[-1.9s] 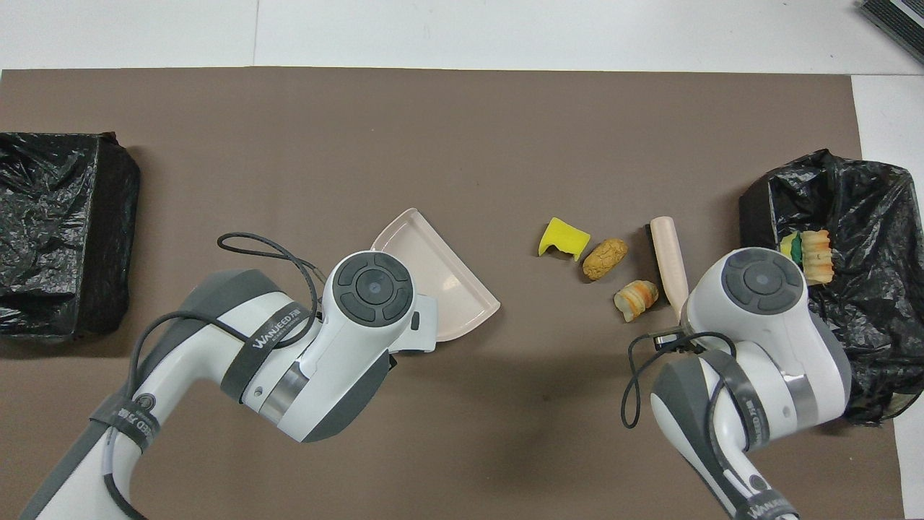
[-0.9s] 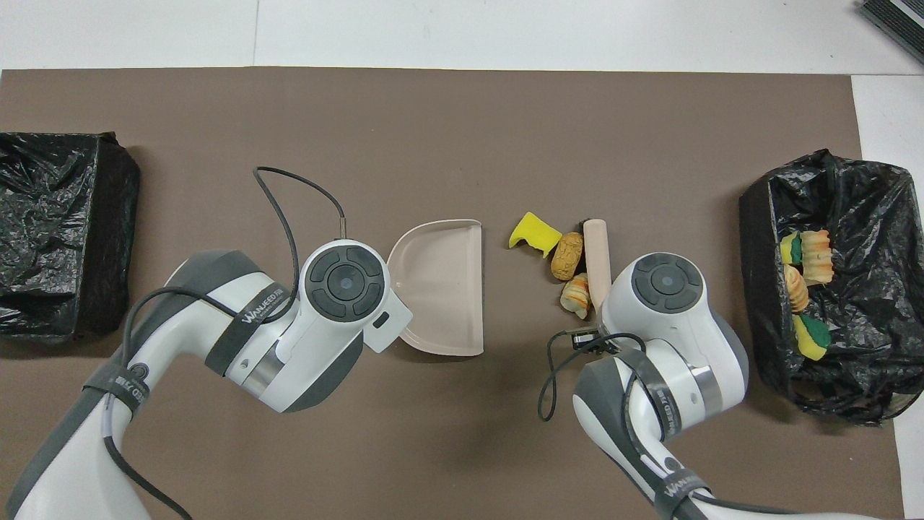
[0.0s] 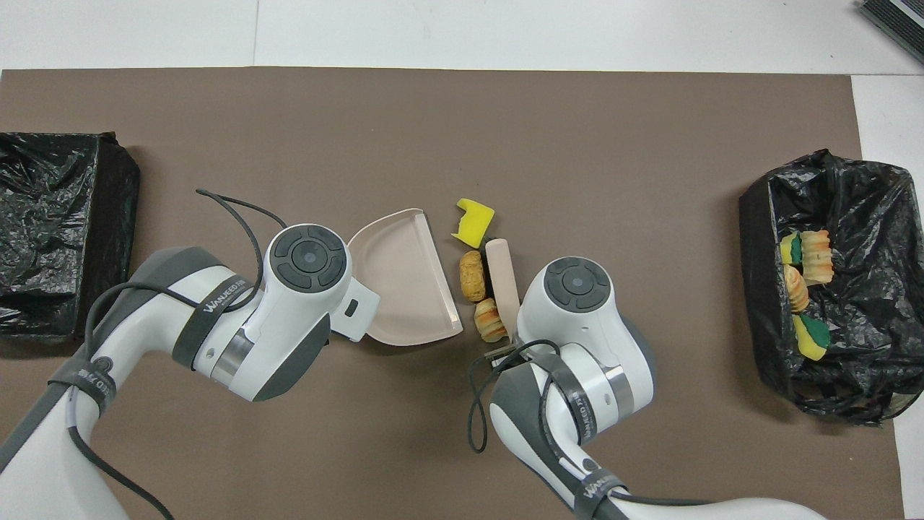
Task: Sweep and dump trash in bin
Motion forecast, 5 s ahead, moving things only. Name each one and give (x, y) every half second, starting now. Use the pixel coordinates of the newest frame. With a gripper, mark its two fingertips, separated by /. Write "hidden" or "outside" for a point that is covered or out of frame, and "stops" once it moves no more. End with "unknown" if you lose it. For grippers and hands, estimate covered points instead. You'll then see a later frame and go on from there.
beige dustpan: (393, 283) (393, 289) (393, 297) (392, 305) (390, 309) (388, 311) (387, 312) (366, 292) (354, 280) (360, 282) (357, 288)
beige hand brush: (511, 316) (511, 313) (538, 302) (545, 301) (509, 324) (485, 323) (462, 322) (515, 280) (537, 256) (472, 293) (448, 307)
yellow sponge piece: (472, 222) (467, 226) (465, 227) (465, 227) (465, 227) (465, 227) (465, 227) (465, 227) (465, 227) (427, 248) (405, 256)
oval golden-brown nugget: (472, 276) (452, 288) (455, 289) (459, 287) (457, 287) (411, 288) (365, 289) (344, 270) (331, 259) (339, 261) (331, 268)
small striped croissant: (489, 321) (481, 327) (482, 326) (483, 324) (478, 322) (430, 327) (381, 332) (364, 311) (354, 298) (362, 300) (356, 307)
robot's left gripper: (306, 317)/(301, 299) (305, 325)/(299, 307) (305, 332)/(300, 315) (300, 342)/(295, 325) (300, 346)/(295, 328) (301, 350)/(296, 332) (296, 348)/(291, 331) (272, 328)/(264, 312) (273, 325)/(264, 309) (281, 328)/(273, 312) (272, 336)/(264, 320)
robot's right gripper: (528, 367)/(514, 371) (512, 379)/(497, 383) (547, 370)/(531, 370) (570, 347)/(555, 348) (526, 380)/(511, 383) (462, 400)/(447, 404) (487, 383)/(473, 389) (557, 337)/(543, 344) (565, 304)/(551, 309) (511, 338)/(498, 345) (483, 357)/(472, 365)

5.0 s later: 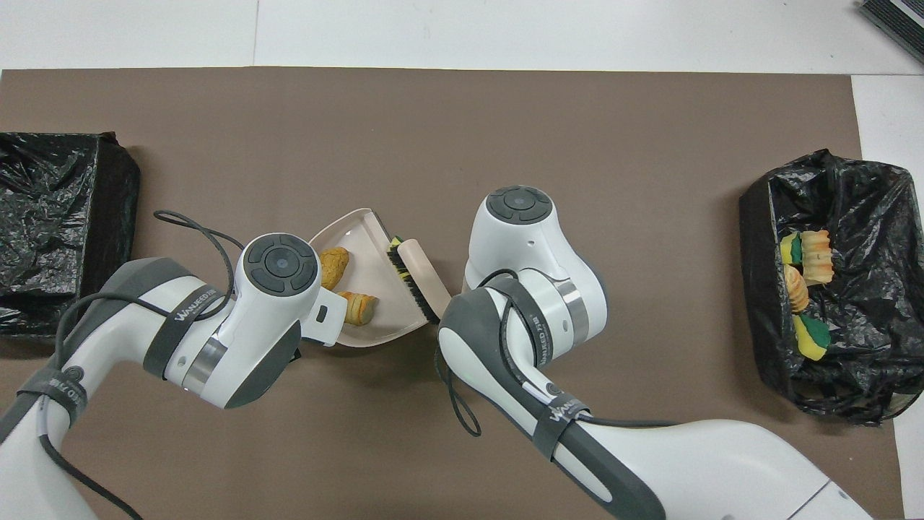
beige dustpan: (357, 289) (357, 289) (356, 290) (354, 294) (349, 295) (341, 295) (339, 289) (341, 279) (350, 284) (324, 279) (216, 255)
beige hand brush: (446, 308) (426, 287) (432, 285) (479, 274) (493, 269) (488, 267) (450, 293) (409, 286) (478, 278) (555, 268) (607, 280)
yellow sponge piece: (403, 257) hidden (433, 221) (431, 222) (430, 222) (430, 222) (391, 237) (349, 251) (374, 238) (357, 233) (265, 206)
oval golden-brown nugget: (331, 269) (331, 269) (330, 269) (329, 272) (325, 273) (319, 273) hidden hidden (329, 257) (302, 253) (203, 228)
small striped croissant: (355, 308) (355, 308) (355, 309) (353, 313) (348, 314) (341, 315) (339, 311) (344, 302) (345, 307) (318, 304) (219, 280)
robot's left gripper: (272, 337)/(263, 321) (271, 337)/(263, 321) (271, 338)/(263, 322) (269, 341)/(260, 325) (267, 343)/(259, 327) (261, 344)/(253, 328) (249, 336)/(241, 320) (257, 327)/(249, 311) (255, 322)/(249, 305) (221, 312)/(218, 294) (112, 290)/(109, 269)
robot's right gripper: (483, 355)/(471, 364) (444, 344)/(432, 349) (446, 347)/(434, 352) (505, 326)/(492, 332) (556, 307)/(543, 313) (535, 300)/(521, 306) (485, 332)/(472, 339) (463, 346)/(453, 356) (517, 326)/(505, 335) (593, 320)/(580, 328) (633, 333)/(618, 337)

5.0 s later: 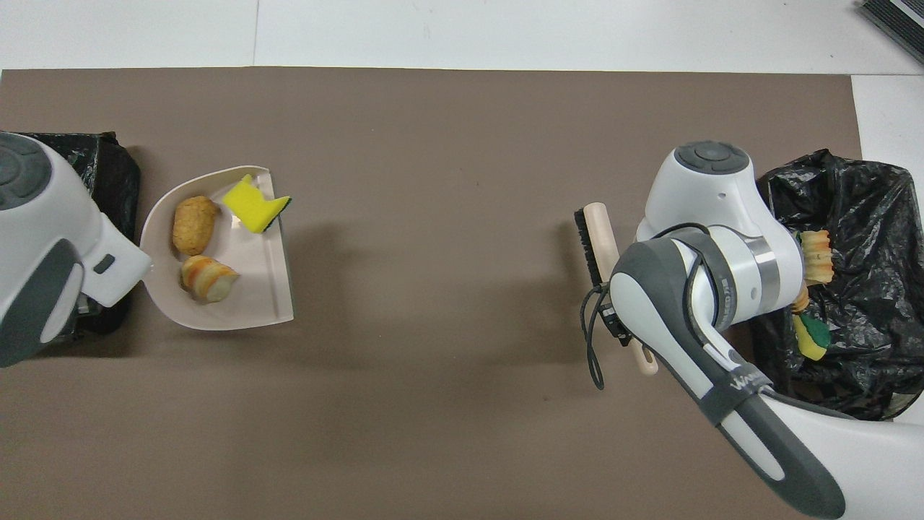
beige dustpan: (205, 253) (96, 249) (18, 257) (3, 264) hidden hidden (1, 209) (39, 233) (227, 220) (335, 207) (388, 201)
beige hand brush: (612, 282) (611, 325) (554, 363) (462, 403) (448, 419) (449, 429) stops
yellow sponge piece: (256, 204) (145, 200) (52, 210) (5, 231) (6, 234) (23, 240) (25, 239) hidden hidden (20, 235) (20, 235)
oval golden-brown nugget: (193, 225) (85, 218) (7, 221) hidden hidden (13, 188) (15, 189) hidden (17, 191) stops
small striped croissant: (209, 277) (99, 273) (20, 277) hidden hidden (27, 315) stops
robot's left gripper: (97, 287)/(95, 266) outside outside outside outside outside outside outside (114, 269)/(105, 250) (288, 303)/(271, 294) (373, 297)/(354, 295)
robot's right gripper: (636, 336)/(621, 340) (664, 387)/(649, 390) (564, 423)/(548, 425) (461, 465)/(445, 466) (456, 483)/(440, 484) (462, 494)/(446, 495) (480, 463)/(426, 467) (567, 342)/(509, 349) (685, 268)/(628, 278) (747, 247)/(689, 252) (833, 223)/(765, 223)

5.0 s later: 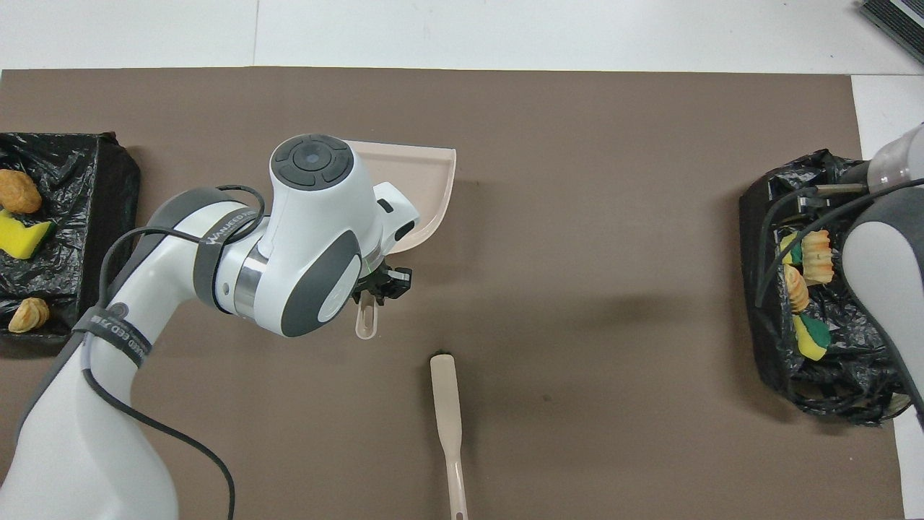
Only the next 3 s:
beige dustpan: (393, 201) (414, 205) (430, 214) stops
robot's left gripper: (380, 296)/(360, 295) (422, 291)/(405, 291) (439, 284)/(400, 279) (368, 279)/(308, 276) (257, 278)/(196, 279) (148, 259)/(79, 255) (58, 240)/outside
robot's right gripper: (840, 225)/(771, 224) (885, 254)/(807, 243) (872, 255)/(796, 242) stops

